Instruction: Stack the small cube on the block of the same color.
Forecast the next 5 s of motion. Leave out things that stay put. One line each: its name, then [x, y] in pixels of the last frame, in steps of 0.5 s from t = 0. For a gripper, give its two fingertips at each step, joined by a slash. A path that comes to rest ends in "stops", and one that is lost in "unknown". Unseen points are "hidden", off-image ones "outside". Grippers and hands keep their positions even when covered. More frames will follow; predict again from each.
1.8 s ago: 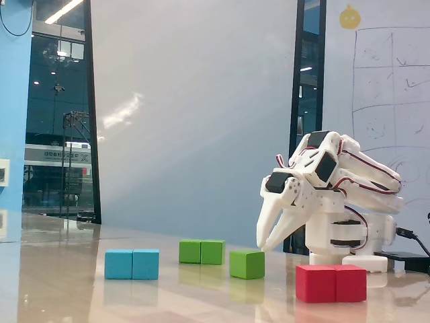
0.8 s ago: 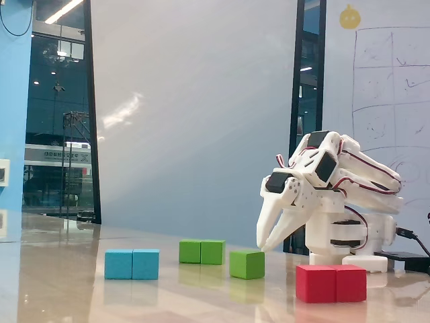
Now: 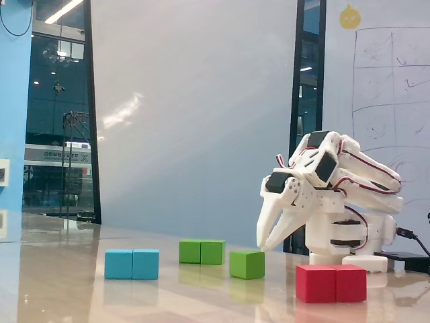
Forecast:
gripper: [264, 250]/[264, 250] [264, 250]/[264, 250] [255, 211]/[255, 211] [247, 204]/[247, 204] [247, 209]/[247, 209] [256, 212]/[255, 212] [263, 227]/[232, 233] [267, 247]/[233, 262] [270, 261]/[237, 280] [264, 260]/[229, 278] [262, 263]/[244, 271]

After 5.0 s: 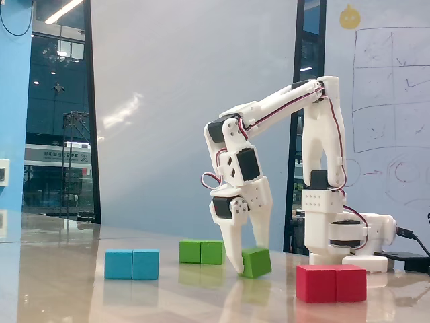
small green cube: [254, 262] [248, 262] [227, 233] [204, 216] [186, 207] [192, 220] [195, 228] stops
gripper: [262, 263]/[244, 271] [255, 266]/[237, 273] [232, 240]/[213, 240] [195, 204]/[176, 198] [193, 215]/[175, 210] [200, 229]/[181, 227] [203, 234]/[185, 233] [203, 237]/[184, 236] [203, 237]/[171, 236] [203, 234]/[151, 232] [193, 203]/[137, 186]

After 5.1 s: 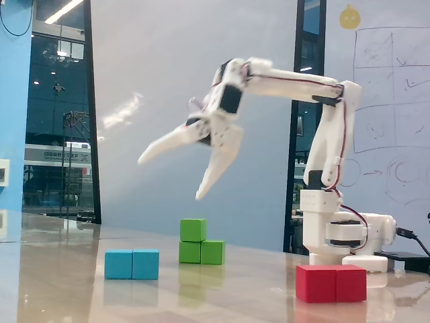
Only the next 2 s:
gripper: [197, 193]/[142, 170] [234, 218]/[210, 201] [252, 245]/[252, 244] [264, 247]/[264, 247] [264, 247]/[264, 247]

